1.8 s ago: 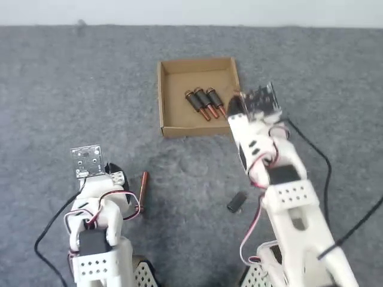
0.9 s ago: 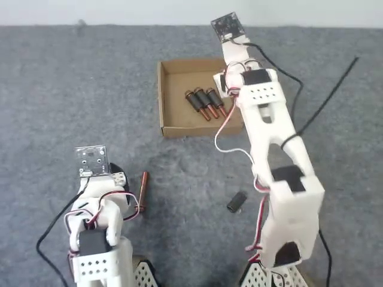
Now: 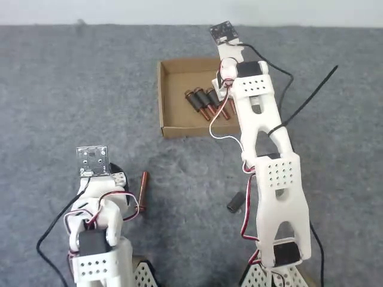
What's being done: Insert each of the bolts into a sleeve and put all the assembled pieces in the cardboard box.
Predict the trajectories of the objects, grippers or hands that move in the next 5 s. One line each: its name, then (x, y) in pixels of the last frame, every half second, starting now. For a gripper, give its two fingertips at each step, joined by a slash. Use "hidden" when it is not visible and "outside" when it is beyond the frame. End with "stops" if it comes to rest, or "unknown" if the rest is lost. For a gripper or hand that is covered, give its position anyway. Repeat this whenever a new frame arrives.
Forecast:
left gripper: (108, 166)/(113, 164) (108, 166)/(113, 164) (109, 166)/(113, 164) (109, 166)/(113, 164) (111, 168)/(115, 167) (112, 170)/(116, 169) (113, 172)/(117, 172) stops
right gripper: (219, 96)/(232, 91) (220, 94)/(234, 90) (233, 123)/(244, 115) (246, 151)/(254, 140) (254, 191)/(260, 175) (249, 211)/(249, 192) (245, 212)/(238, 194) (243, 210)/(234, 194) (241, 208)/(234, 196) (240, 206)/(235, 195) (239, 204)/(235, 192)

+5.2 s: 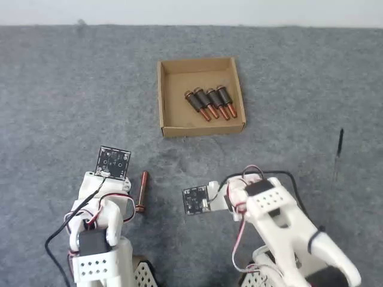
left gripper: (114, 173)/(118, 173) (113, 172)/(117, 172) (112, 172)/(116, 172) (111, 170)/(116, 170) (111, 167)/(115, 165) (109, 164)/(114, 163) (120, 170)/(130, 171) (130, 175)/(145, 177) (133, 176)/(152, 179) (135, 180)/(152, 181) (143, 182)/(155, 185)
right gripper: (238, 203)/(236, 191) (234, 192)/(238, 182) (249, 169)/(259, 164) (256, 153)/(268, 151) (256, 149)/(268, 147) stops

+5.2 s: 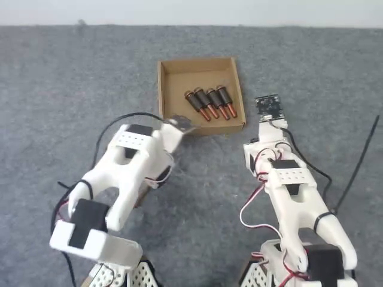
bare copper bolt: (147, 191) hidden (183, 201) hidden hidden (177, 195) hidden (176, 176) stops
left gripper: (147, 182)/(156, 187) (174, 190)/(180, 199) (174, 194)/(183, 206) (166, 200)/(177, 214) (164, 199)/(175, 211) (164, 195)/(174, 204) (162, 185)/(174, 190) (162, 178)/(175, 179) (161, 181)/(176, 179) (165, 187)/(180, 181) (161, 185)/(176, 177)

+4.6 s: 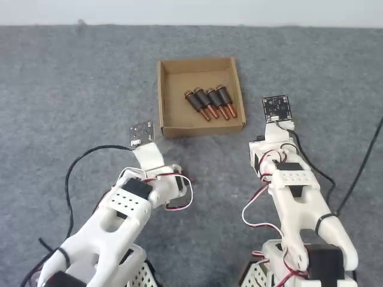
bare copper bolt: (174, 176) (174, 176) (166, 181) (164, 179) (162, 176) (163, 176) (164, 176) (166, 176) (173, 176) (180, 176) (183, 176)
left gripper: (166, 188)/(181, 182) (160, 184)/(175, 176) (157, 183)/(171, 176) (156, 179)/(171, 174) (154, 174)/(170, 172) (156, 178)/(170, 176) (158, 176)/(171, 174) (160, 174)/(172, 173) (167, 173)/(179, 173) (175, 173)/(187, 173) (178, 171)/(190, 171)

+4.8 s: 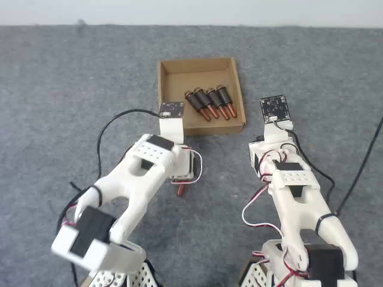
black sleeve: hidden hidden hidden hidden (256, 110) (257, 85) (230, 79) (215, 99) (210, 121) (205, 144) (203, 148)
bare copper bolt: (185, 176) (179, 176) (169, 172) (156, 163) (153, 163) (151, 166) (150, 167) (150, 166) (150, 165) (149, 163) (149, 160)
left gripper: (180, 173)/(191, 173) (176, 167)/(187, 168) (165, 160)/(175, 160) (151, 154)/(161, 153) (148, 154)/(158, 152) (145, 157)/(155, 155) (144, 158)/(154, 156) (144, 157)/(154, 155) (144, 156)/(154, 154) (143, 155)/(153, 153) (143, 151)/(154, 149)
right gripper: (262, 145)/(274, 143) (262, 145)/(274, 143) (262, 145)/(274, 143) (257, 134)/(269, 132) (250, 107)/(263, 105) (250, 81)/(264, 80) (222, 77)/(236, 73) (208, 98)/(221, 93) (203, 121)/(216, 115) (197, 143)/(211, 137) (196, 148)/(209, 142)

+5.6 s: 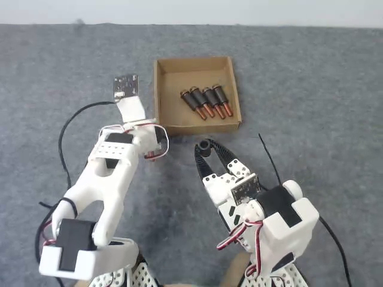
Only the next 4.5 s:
black sleeve: (205, 148) (205, 148) (205, 148) (205, 148) (205, 148) (202, 149) (188, 155) (180, 163) stops
bare copper bolt: (150, 143) (150, 131) (144, 129) (127, 124) (88, 107) (129, 106) (153, 110) (159, 110) (167, 120) (171, 121)
left gripper: (144, 135)/(154, 132) (143, 123)/(153, 120) (138, 120)/(148, 118) (122, 116)/(132, 116) (82, 103)/(92, 99) (124, 102)/(132, 98) (149, 106)/(158, 103) (154, 105)/(163, 103) (163, 117)/(172, 114) (166, 119)/(175, 118)
right gripper: (197, 147)/(210, 141) (197, 147)/(211, 141) (197, 147)/(211, 141) (197, 147)/(211, 141) (197, 147)/(211, 141) (194, 149)/(208, 142) (181, 156)/(193, 148) (173, 164)/(184, 155) stops

